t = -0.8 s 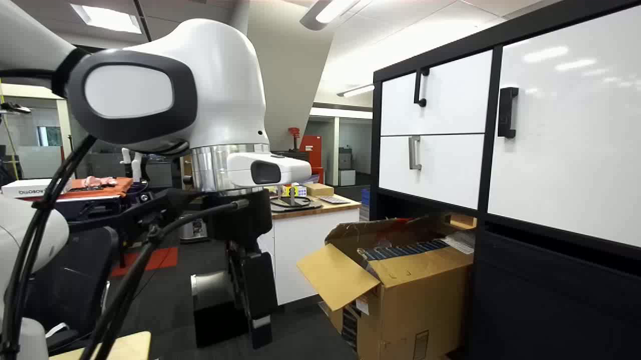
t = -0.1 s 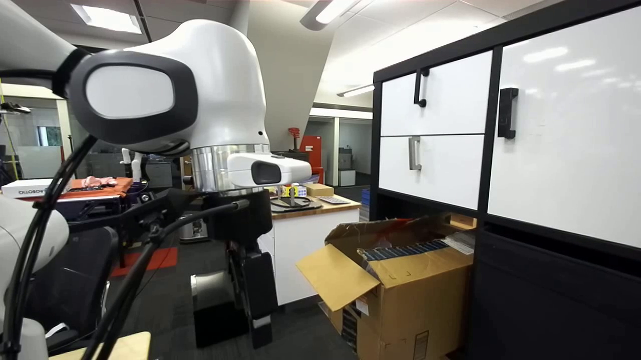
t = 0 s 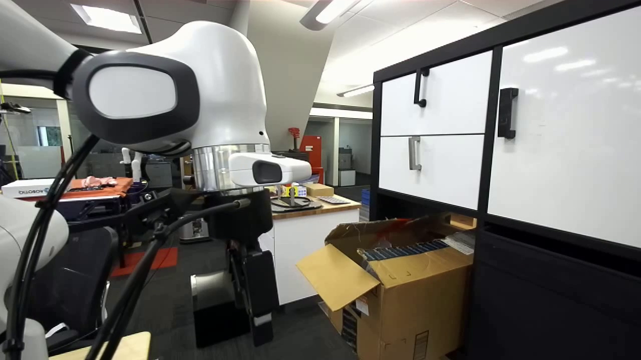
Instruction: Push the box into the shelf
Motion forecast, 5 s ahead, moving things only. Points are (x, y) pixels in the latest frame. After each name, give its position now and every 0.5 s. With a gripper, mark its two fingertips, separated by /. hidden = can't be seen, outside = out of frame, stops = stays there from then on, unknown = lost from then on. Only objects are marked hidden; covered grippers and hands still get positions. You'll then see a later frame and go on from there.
brown cardboard box: (397, 287) (397, 287) (397, 287) (397, 287) (397, 287) (397, 287) (397, 287) (399, 287) (408, 286) (418, 284) (427, 281)
gripper: (263, 341)/(246, 307) (269, 325)/(247, 299) (262, 314)/(242, 291) (276, 297)/(260, 274) (299, 285)/(280, 266) (305, 295)/(292, 282) (319, 307)/(315, 303) (335, 312)/(335, 312) (358, 316)/(358, 316) (374, 312)/(374, 312) (384, 306)/(384, 306)

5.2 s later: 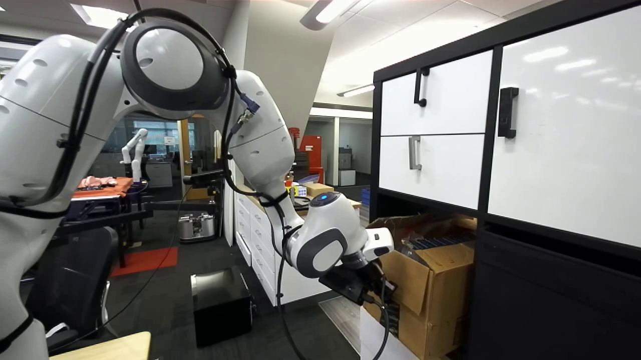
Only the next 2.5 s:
gripper: (389, 303)/(389, 303) (400, 296)/(400, 296) (403, 295)/(396, 292) (402, 299)/(382, 289) (388, 316)/(363, 299) (365, 327)/(341, 310)

